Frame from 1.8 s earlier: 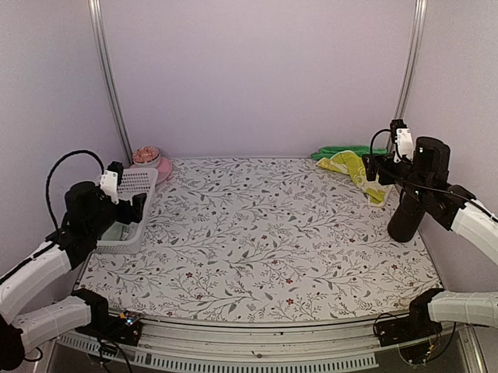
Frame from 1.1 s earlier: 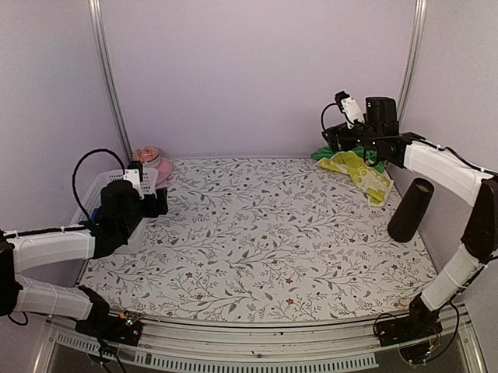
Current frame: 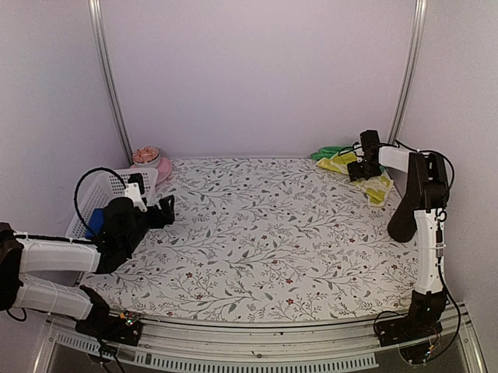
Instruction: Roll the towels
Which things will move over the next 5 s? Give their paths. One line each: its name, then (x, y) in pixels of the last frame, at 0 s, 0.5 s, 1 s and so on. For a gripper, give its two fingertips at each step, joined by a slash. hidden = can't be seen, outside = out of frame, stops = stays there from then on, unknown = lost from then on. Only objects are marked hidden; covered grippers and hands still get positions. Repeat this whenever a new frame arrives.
yellow-green crocodile towel: (359, 173) (359, 173) (356, 171) (333, 164) (288, 180) (300, 213) (301, 213) (302, 213) (303, 212) (303, 213) (279, 223)
robot's left gripper: (147, 200)/(173, 198) (148, 200)/(175, 198) (150, 202)/(177, 201) (153, 202)/(180, 201) (156, 195)/(181, 196) (177, 199)/(203, 205) (276, 200)/(300, 223) (318, 225)/(335, 247) (310, 231)/(322, 243) (306, 234)/(306, 234) (260, 225)/(260, 225)
robot's right gripper: (352, 176)/(370, 172) (351, 176)/(366, 173) (360, 178)/(360, 178) (336, 125)/(337, 125) (313, 117)/(313, 117) (326, 182)/(333, 177) (334, 153)/(356, 138) (354, 149)/(376, 137) (349, 150)/(372, 138) (340, 156)/(362, 144) (312, 191)/(322, 168)

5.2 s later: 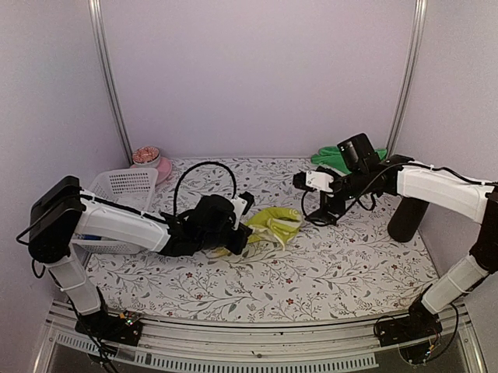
yellow-green crocodile towel: (266, 228) (260, 231) (262, 225) (270, 225) (271, 240) stops
robot's left gripper: (249, 230)/(250, 230) (243, 238)/(243, 238) (229, 219)/(229, 219) (215, 229)/(215, 229) (231, 259)/(231, 259) (234, 259)/(234, 259) (231, 260)/(231, 260) stops
robot's right gripper: (306, 219)/(308, 187) (289, 238)/(286, 215) (288, 209)/(288, 208) (319, 183)/(319, 183) (310, 202)/(316, 179) (276, 217)/(283, 196) (268, 230)/(275, 211) (268, 228)/(275, 212) (267, 226)/(273, 213) (267, 224)/(270, 218) (269, 221)/(269, 220)

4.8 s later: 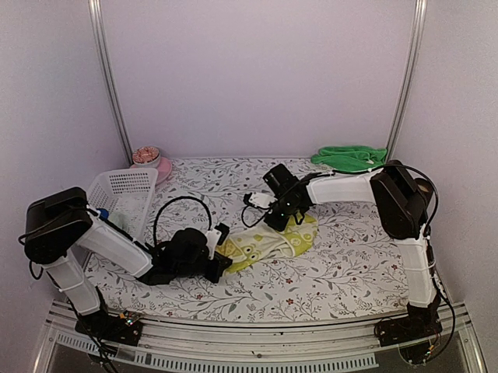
yellow-green crocodile towel: (271, 242) (272, 243) (274, 244) (277, 245) stops
robot's left gripper: (231, 261)/(231, 262) (214, 221)/(214, 221) (220, 256)/(222, 257) (230, 261)/(233, 264) (219, 247)/(238, 258) (240, 249)/(258, 262) (245, 258)/(257, 268) (248, 260)/(256, 267) (243, 262)/(250, 268) (243, 262)/(247, 266) (244, 263)/(244, 263)
robot's right gripper: (269, 222)/(269, 221) (279, 176)/(279, 175) (323, 224)/(323, 223) (337, 242)/(342, 223) (311, 212)/(323, 195) (294, 219)/(304, 204) (296, 220)/(306, 205) stops

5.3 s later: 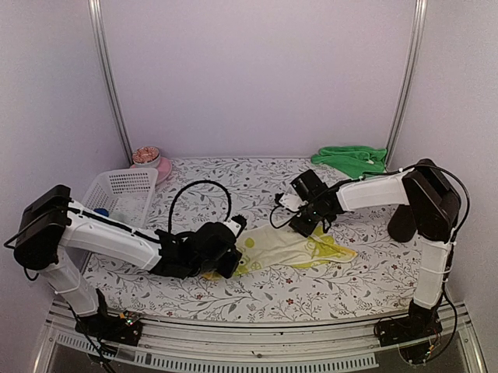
yellow-green crocodile towel: (280, 246) (280, 246) (277, 243) (267, 236) (263, 245) stops
robot's left gripper: (235, 252)/(235, 252) (234, 253)/(234, 253) (225, 241)/(225, 241) (209, 229)/(209, 229) (218, 250)/(218, 250) (224, 250)/(224, 250) (226, 252)/(226, 252) stops
robot's right gripper: (295, 228)/(305, 214) (297, 222)/(299, 219) (298, 206)/(298, 205) (307, 207)/(307, 205) (314, 223)/(318, 215) (310, 211)/(320, 198) (298, 223)/(310, 205) (303, 243)/(314, 218) (308, 220)/(313, 211) (304, 230)/(313, 212) (310, 227)/(314, 220)

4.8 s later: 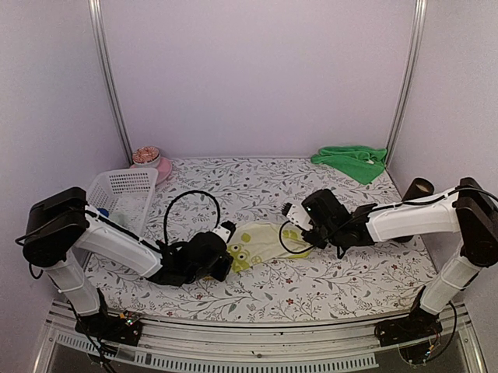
yellow-green crocodile towel: (263, 245) (263, 245) (267, 232) (268, 238) (268, 239) (268, 239) (268, 239) (270, 232) (273, 222) (281, 213) (275, 217)
robot's left gripper: (228, 255)/(228, 255) (227, 254)/(227, 254) (215, 206)/(215, 206) (216, 230)/(216, 230) (217, 241)/(217, 241) (219, 250)/(219, 250) (221, 252)/(221, 252) (207, 218)/(207, 218) (204, 240)/(204, 240) (186, 199)/(186, 199) (186, 193)/(186, 193)
robot's right gripper: (307, 229)/(313, 217) (314, 222)/(315, 221) (329, 178)/(329, 177) (305, 193)/(316, 180) (293, 193)/(305, 181) (297, 205)/(307, 194) (300, 201)/(300, 200) (319, 158)/(319, 158) (331, 183)/(331, 183) (354, 151)/(355, 151) (341, 171)/(341, 171)

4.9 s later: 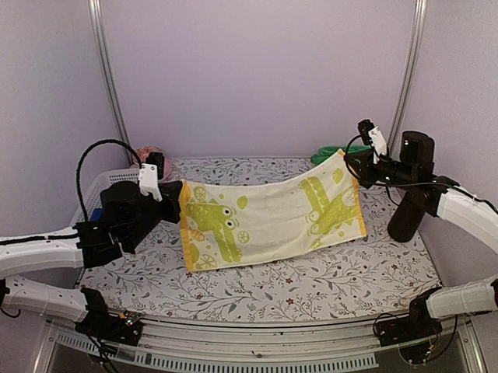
yellow-green crocodile towel: (274, 215) (278, 222) (276, 226) (276, 226) (276, 226) (276, 225) (275, 224) stops
robot's left gripper: (181, 185)/(181, 185) (194, 190)/(194, 190) (202, 190)/(214, 193) (200, 206)/(214, 206) (206, 210)/(217, 208) (210, 210)/(214, 209) (214, 204)/(214, 204) (214, 193)/(214, 193) (214, 189)/(214, 189) stops
robot's right gripper: (346, 157)/(347, 157) (333, 170)/(334, 170) (335, 173)/(344, 170) (331, 168)/(344, 163) (328, 167)/(342, 163) (328, 163)/(342, 159) (328, 163)/(342, 159) (323, 185)/(337, 181) (320, 184)/(332, 182) (320, 185)/(329, 183) (322, 184)/(326, 183)

